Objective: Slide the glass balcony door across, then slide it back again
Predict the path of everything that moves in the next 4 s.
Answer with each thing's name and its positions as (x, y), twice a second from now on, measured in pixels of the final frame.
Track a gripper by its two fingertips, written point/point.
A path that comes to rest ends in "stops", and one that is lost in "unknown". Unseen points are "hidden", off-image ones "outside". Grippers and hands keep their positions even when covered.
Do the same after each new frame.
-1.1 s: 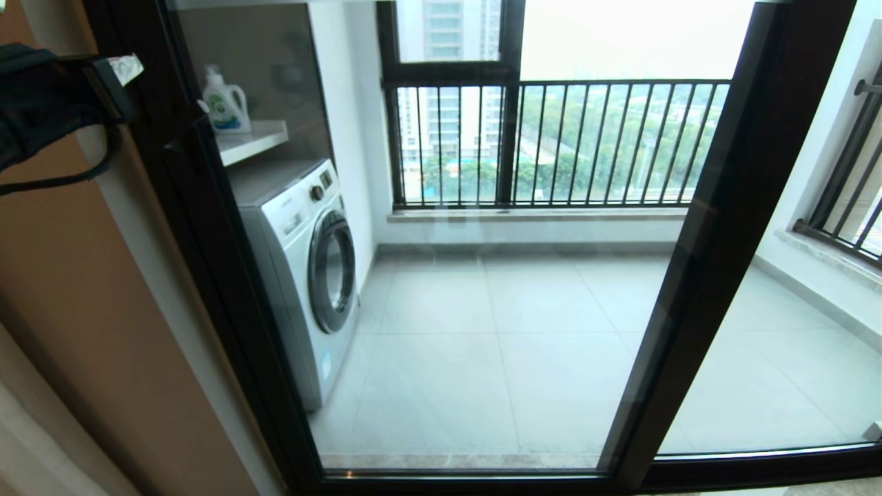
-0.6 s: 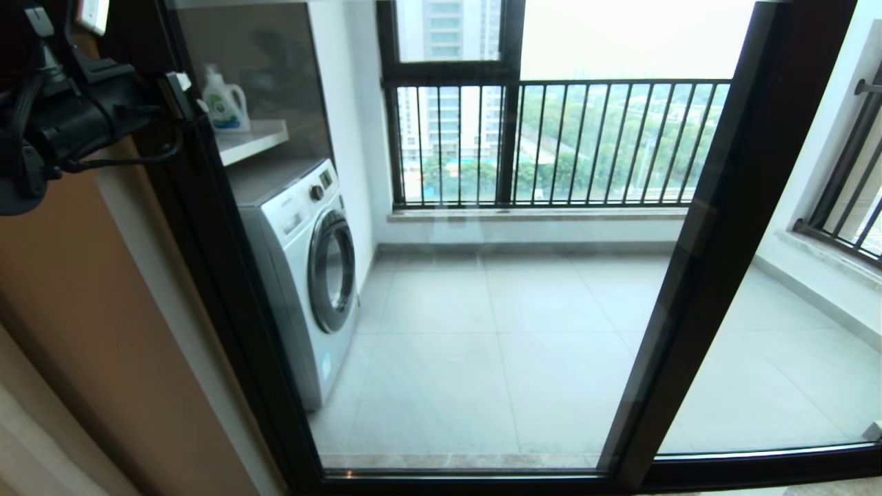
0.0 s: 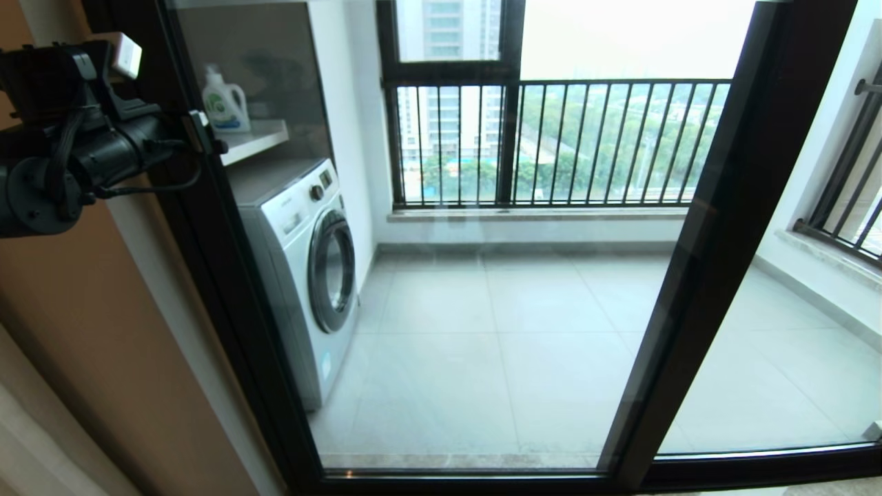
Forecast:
black robot gripper: (215, 128)/(207, 121) (176, 80)/(169, 73) outside outside outside outside outside outside outside

